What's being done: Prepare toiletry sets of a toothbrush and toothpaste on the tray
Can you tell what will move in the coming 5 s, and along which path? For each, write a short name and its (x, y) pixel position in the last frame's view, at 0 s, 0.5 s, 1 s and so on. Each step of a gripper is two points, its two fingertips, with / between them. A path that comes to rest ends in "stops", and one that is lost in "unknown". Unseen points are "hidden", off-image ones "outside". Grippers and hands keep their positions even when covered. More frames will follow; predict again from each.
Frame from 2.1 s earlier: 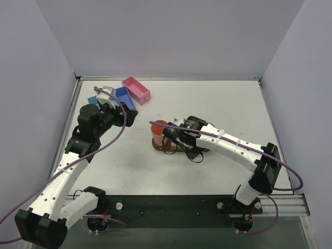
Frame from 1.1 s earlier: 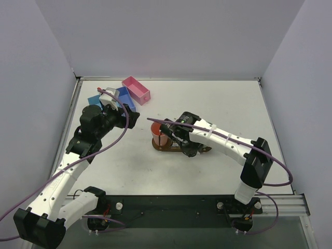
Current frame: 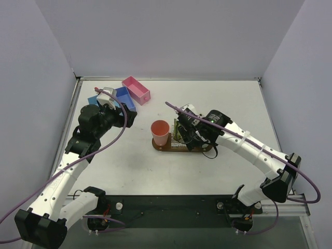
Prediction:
pink toothbrush: hidden hidden hidden hidden hidden hidden (98, 103) (109, 103) (138, 111) (160, 127) (165, 137)
robot's left gripper: (122, 109)/(136, 112) (103, 109)/(117, 108) (94, 121)/(105, 116) (98, 117)/(104, 113) (101, 116)/(106, 113) (101, 115)/(104, 113) (99, 111)/(101, 110) (97, 109)/(100, 108) (120, 113)/(123, 114) (149, 137)/(151, 139) (149, 140)/(151, 143)
robot's right gripper: (192, 145)/(202, 140) (187, 129)/(198, 126) (185, 122)/(196, 118) (186, 123)/(196, 119) (186, 123)/(196, 119) (185, 123)/(196, 119) (185, 123)/(196, 119) (186, 123)/(197, 119) (193, 118)/(205, 114) (196, 116)/(209, 113) (198, 115)/(210, 113)

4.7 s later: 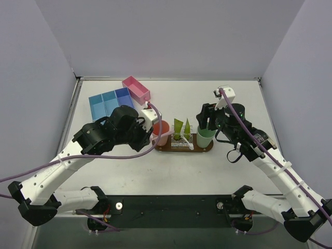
pink toothbrush: (162, 135) (167, 138) (169, 139) (170, 138) (172, 137) (172, 137) (172, 137) (174, 137) stops
robot's left gripper: (147, 139)/(149, 142) (151, 141)/(153, 143) (155, 141)/(157, 144) (156, 140)/(158, 142) (158, 139)/(160, 141) (159, 138)/(161, 140) (159, 138)/(161, 140) (161, 138)/(163, 140) (162, 139)/(164, 142) (163, 139)/(165, 142) (165, 139)/(167, 141)

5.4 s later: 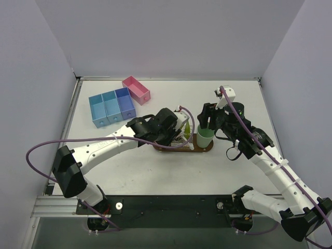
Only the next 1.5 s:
robot's left gripper: (164, 137)/(169, 143) (166, 131)/(174, 140) (141, 112)/(152, 115) (110, 106)/(127, 107)
robot's right gripper: (199, 116)/(211, 114) (198, 116)/(213, 113) (209, 113)/(223, 113) (224, 111)/(240, 113)

